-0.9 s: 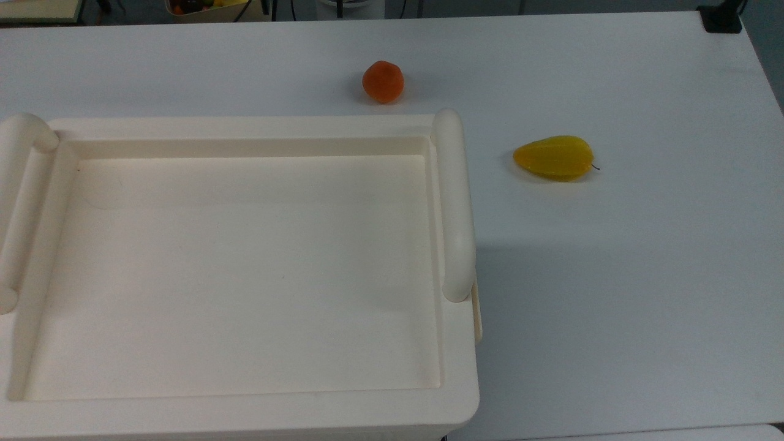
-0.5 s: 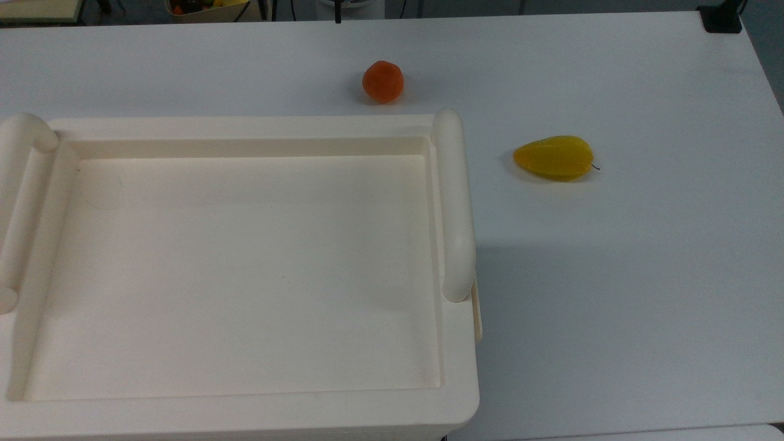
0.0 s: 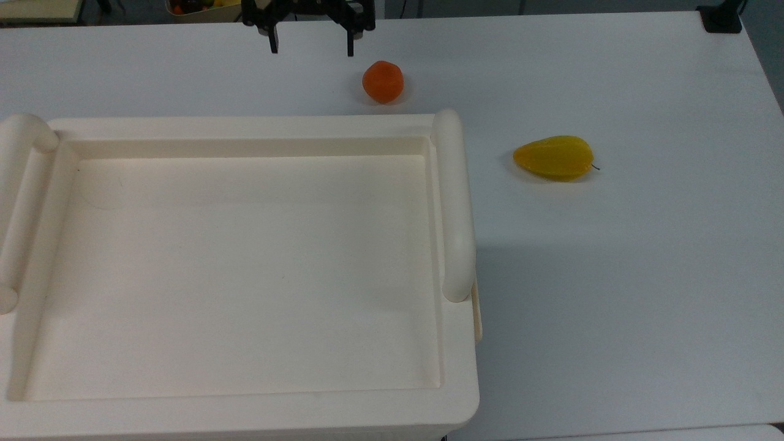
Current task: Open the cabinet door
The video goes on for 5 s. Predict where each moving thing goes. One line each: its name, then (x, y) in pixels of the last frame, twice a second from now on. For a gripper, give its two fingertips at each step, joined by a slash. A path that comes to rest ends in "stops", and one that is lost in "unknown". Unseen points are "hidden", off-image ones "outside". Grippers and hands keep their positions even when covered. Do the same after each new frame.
gripper: (280, 47)/(347, 49) (322, 105)/(397, 106) (327, 147)/(407, 147) (342, 172)/(410, 172) (356, 175)/(400, 175) (372, 171)/(395, 171) (376, 170)/(396, 171) (381, 170)/(393, 170) (378, 150)/(389, 150) (366, 130)/(391, 132) (353, 65)/(414, 68)

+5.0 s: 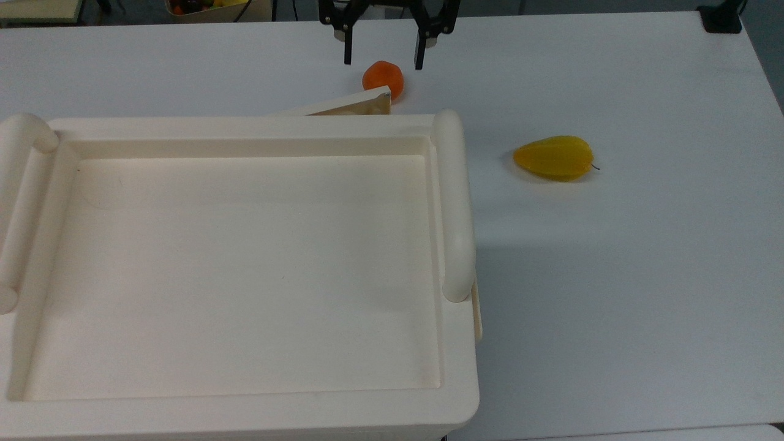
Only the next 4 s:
cream cabinet door: (271, 148) (270, 145) (268, 142) (266, 139) (246, 122) (210, 104) (171, 92) (138, 90) (122, 92)
gripper: (353, 64)/(414, 68) (355, 33)/(437, 36) (372, 71)/(459, 70) (372, 94)/(455, 94) (349, 73)/(429, 77) (304, 21)/(380, 28) (290, 13)/(363, 18) (283, 16)/(352, 18) (281, 18)/(347, 21)

